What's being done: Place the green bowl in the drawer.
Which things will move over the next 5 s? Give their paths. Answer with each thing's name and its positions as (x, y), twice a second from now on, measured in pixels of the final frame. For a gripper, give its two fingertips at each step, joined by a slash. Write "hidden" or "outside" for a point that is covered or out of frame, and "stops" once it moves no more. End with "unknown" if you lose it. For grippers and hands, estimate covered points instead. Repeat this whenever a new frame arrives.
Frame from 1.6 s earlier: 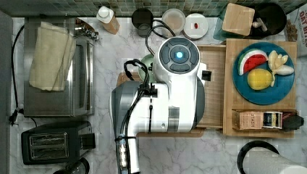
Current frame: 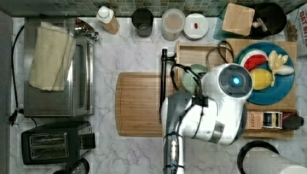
green bowl: (197, 79) (206, 85) (206, 84) (203, 84) (200, 86) (197, 88) stops
gripper: (198, 97)/(198, 92) (205, 108)/(206, 104) (208, 99)/(208, 95) (203, 97)/(203, 93) (201, 100)/(201, 96) (200, 106)/(199, 98) (200, 113)/(198, 94) (202, 112)/(199, 92) stops

